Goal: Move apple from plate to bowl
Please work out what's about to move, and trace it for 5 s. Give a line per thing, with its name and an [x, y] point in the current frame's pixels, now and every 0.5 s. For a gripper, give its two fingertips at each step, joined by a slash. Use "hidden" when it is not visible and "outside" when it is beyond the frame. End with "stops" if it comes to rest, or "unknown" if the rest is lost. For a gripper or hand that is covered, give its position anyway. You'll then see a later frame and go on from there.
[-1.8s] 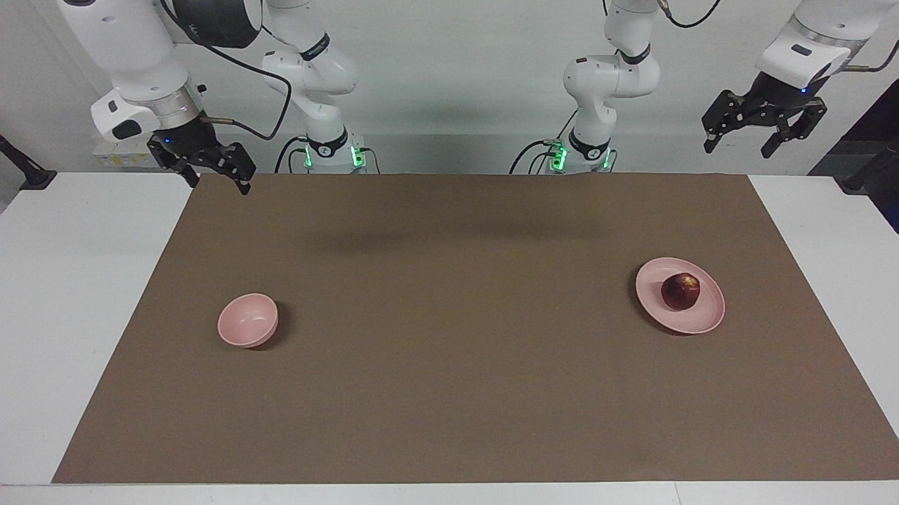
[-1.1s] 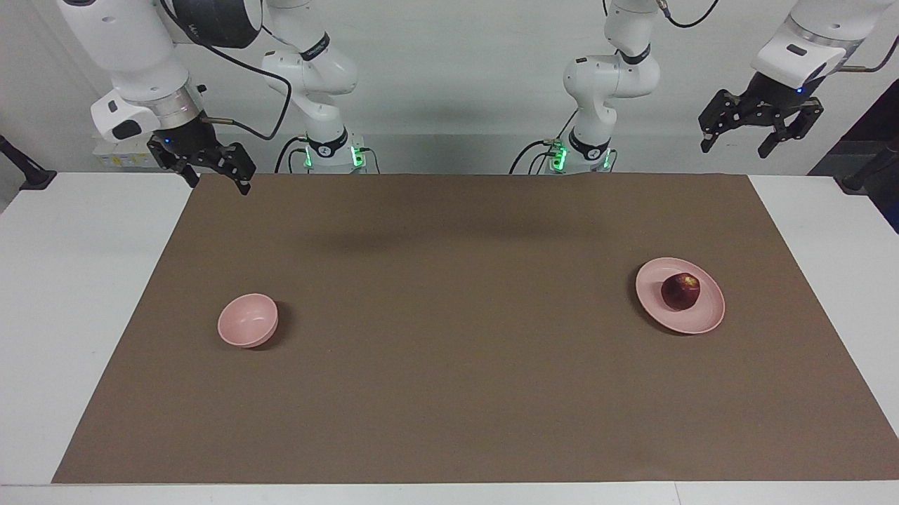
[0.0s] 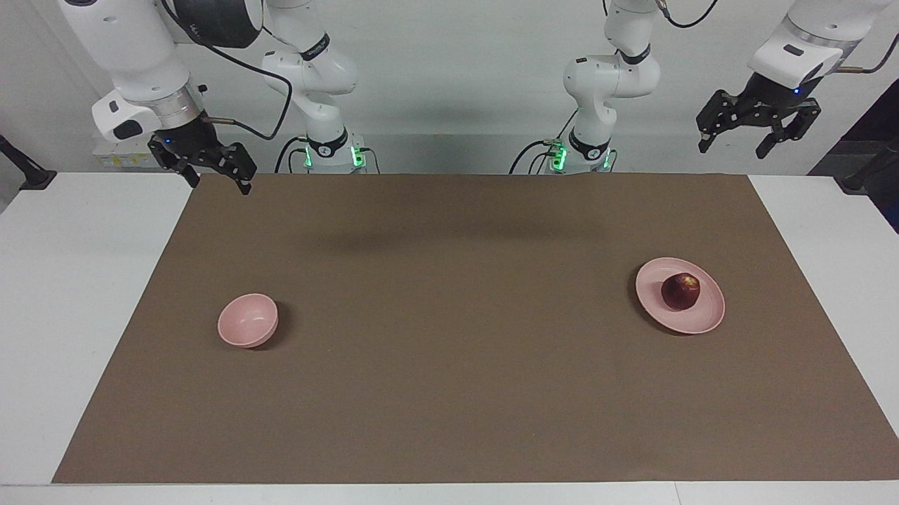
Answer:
dark red apple: [681, 290] [681, 290] [681, 290] [681, 290] [681, 290] [681, 290] [681, 290] [671, 280] [610, 265] [535, 244] [490, 232]
robot's left gripper: [705, 149]/[759, 154] [699, 181]/[751, 186] [692, 228]/[741, 235] [683, 261]/[729, 269] [680, 287]/[722, 292] [665, 295]/[703, 299] [664, 295]/[694, 298] [663, 289]/[694, 293] [598, 265]/[624, 275] [519, 241]/[540, 255] [464, 224]/[485, 238]
robot's right gripper: [198, 183]/[246, 190] [200, 184]/[249, 190] [201, 184]/[249, 190] [199, 183]/[247, 190] [210, 182]/[253, 192] [253, 169]/[283, 187] [290, 170]/[315, 191] [321, 168]/[339, 196] [335, 183]/[350, 213] [367, 205]/[378, 237] [404, 221]/[407, 254]

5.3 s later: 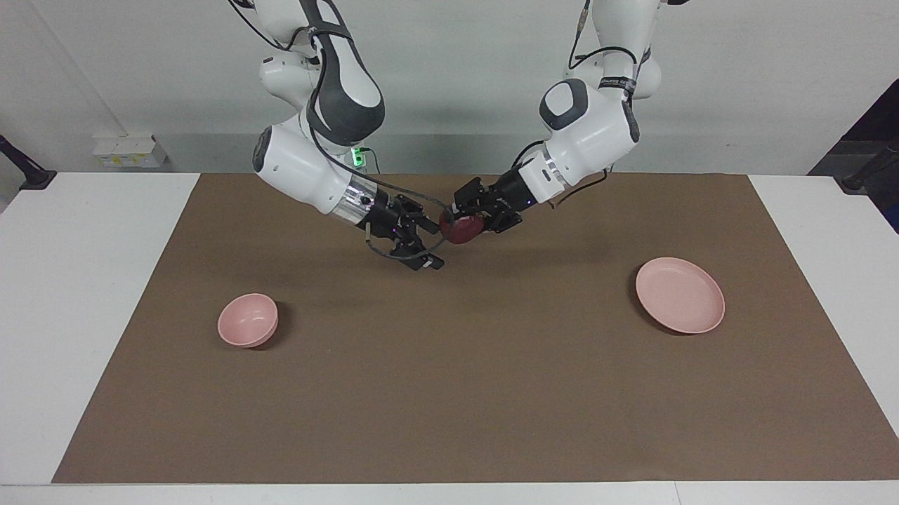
dark red apple: [462, 224] [464, 230] [463, 230] [461, 228] [461, 226] [440, 227] [396, 229] [336, 232] [279, 244] [228, 263] [228, 297]
robot's left gripper: [446, 220]/[468, 234] [448, 227]/[469, 240] [448, 227]/[469, 241] [444, 226]/[465, 239] [444, 225]/[465, 239] [442, 216]/[471, 236] [478, 225]/[512, 243] [560, 256]/[601, 265] [593, 260]/[637, 268] [641, 250]/[690, 258] [682, 193]/[735, 200]
robot's right gripper: [437, 232]/[440, 264] [441, 228]/[444, 260] [450, 220]/[454, 253] [459, 218]/[463, 247] [459, 219]/[463, 246] [448, 217]/[452, 244] [393, 223]/[398, 249] [326, 229]/[335, 252] [261, 239]/[280, 259] [209, 265]/[236, 280] [210, 303]/[239, 316]

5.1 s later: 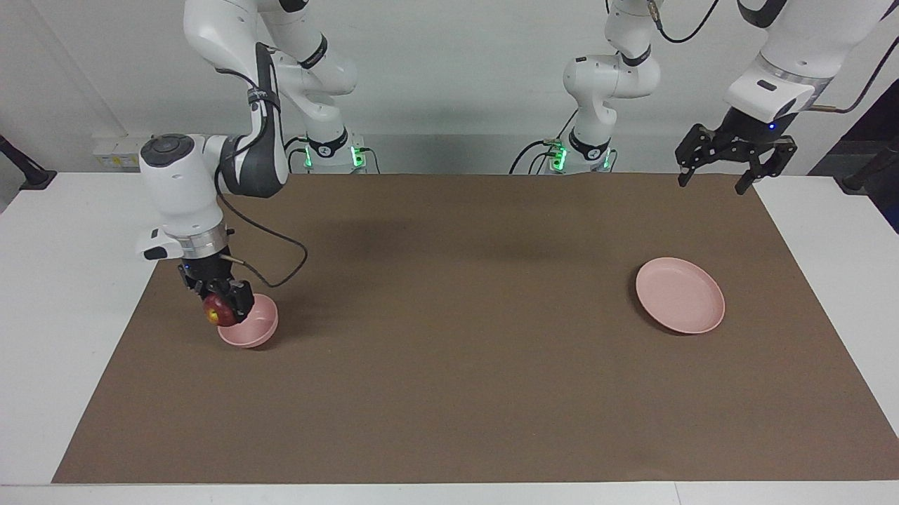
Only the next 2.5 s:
dark red apple: [228, 304] [243, 316] [247, 319] stops
robot's left gripper: [684, 183]/[737, 189] [687, 149]/[740, 156] [694, 145]/[748, 150] [704, 146]/[757, 149] stops
robot's right gripper: [212, 306]/[241, 319] [228, 316]/[256, 328] [225, 315]/[258, 330] [206, 304]/[247, 313] [196, 264]/[241, 271] [186, 195]/[235, 203]

